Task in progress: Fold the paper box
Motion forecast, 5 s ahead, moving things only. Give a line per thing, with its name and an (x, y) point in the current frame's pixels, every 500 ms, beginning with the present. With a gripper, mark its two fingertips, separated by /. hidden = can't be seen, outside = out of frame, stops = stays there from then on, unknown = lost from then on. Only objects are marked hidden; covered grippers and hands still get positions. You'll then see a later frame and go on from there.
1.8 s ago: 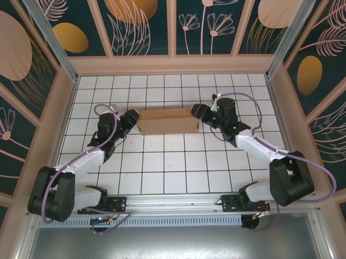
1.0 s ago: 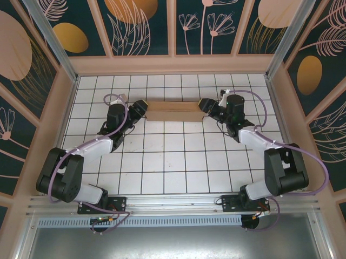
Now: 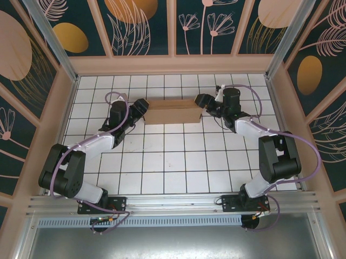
robot's left gripper: (140, 108)/(146, 102) (135, 108)/(145, 98) (119, 102)/(134, 94) (100, 91)/(122, 90) (119, 91)/(135, 102) (129, 92)/(136, 103) (134, 97)/(139, 105) (136, 97)/(139, 103) (138, 98)/(139, 99) stops
robot's right gripper: (196, 99)/(203, 104) (197, 97)/(206, 104) (213, 87)/(223, 95) (228, 85)/(240, 86) (209, 95)/(220, 81) (207, 103)/(211, 91) (207, 102)/(212, 90) (207, 101)/(212, 90) (208, 101)/(213, 91) (207, 101)/(211, 90) (203, 102)/(206, 95)

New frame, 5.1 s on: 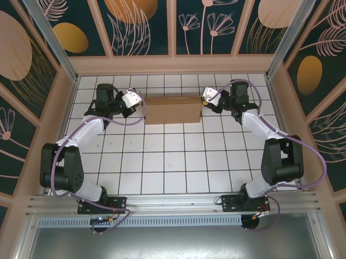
robot's left gripper: (139, 100)/(139, 100) (140, 100)/(140, 100) (140, 100)/(140, 100) (140, 99)/(140, 99) (140, 98)/(140, 98) (139, 97)/(139, 97) (138, 97)/(139, 97) (140, 94)/(140, 94) (140, 90)/(140, 90) (139, 92)/(139, 92) (138, 97)/(138, 97)
robot's right gripper: (204, 101)/(206, 96) (203, 97)/(203, 97) (200, 95)/(201, 95) (200, 96)/(200, 96) (199, 92)/(199, 92) (198, 93)/(198, 93) (197, 91)/(197, 91) (199, 93)/(199, 93) stops

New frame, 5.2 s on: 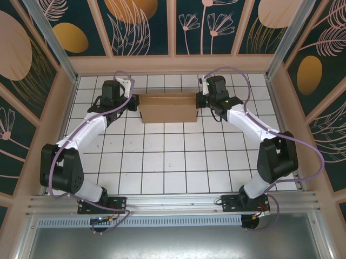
robot's left gripper: (138, 98)/(138, 98) (138, 99)/(139, 99) (139, 103)/(139, 103) (139, 103)/(139, 103) (140, 102)/(140, 102) (138, 103)/(143, 104) (138, 107)/(141, 107) (132, 100)/(138, 98) (137, 103)/(142, 100) (139, 106)/(142, 104) (140, 104)/(141, 103)
robot's right gripper: (198, 97)/(198, 97) (198, 97)/(198, 97) (198, 99)/(198, 99) (195, 102)/(201, 102) (197, 99)/(203, 100) (199, 100)/(203, 101) (200, 100)/(204, 101) (200, 99)/(204, 101) (199, 100)/(204, 101) (200, 103)/(203, 104) (198, 104)/(202, 105)

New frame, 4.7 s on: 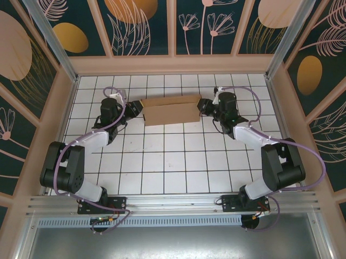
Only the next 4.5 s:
brown cardboard box: (172, 110) (172, 114) (172, 122) (172, 124) (172, 115) stops
robot's left gripper: (139, 105)/(142, 104) (140, 107)/(141, 107) (137, 131)/(140, 129) (140, 126)/(144, 124) (144, 117)/(148, 115) (135, 107)/(149, 101) (97, 116)/(117, 112) (92, 122)/(111, 118) (92, 118)/(111, 115) (93, 118)/(112, 115)
robot's right gripper: (199, 102)/(203, 104) (200, 111)/(202, 112) (200, 135)/(205, 136) (200, 131)/(204, 133) (200, 115)/(203, 117) (200, 110)/(212, 115) (220, 107)/(239, 109) (238, 122)/(257, 127) (235, 114)/(254, 117) (234, 114)/(253, 117)

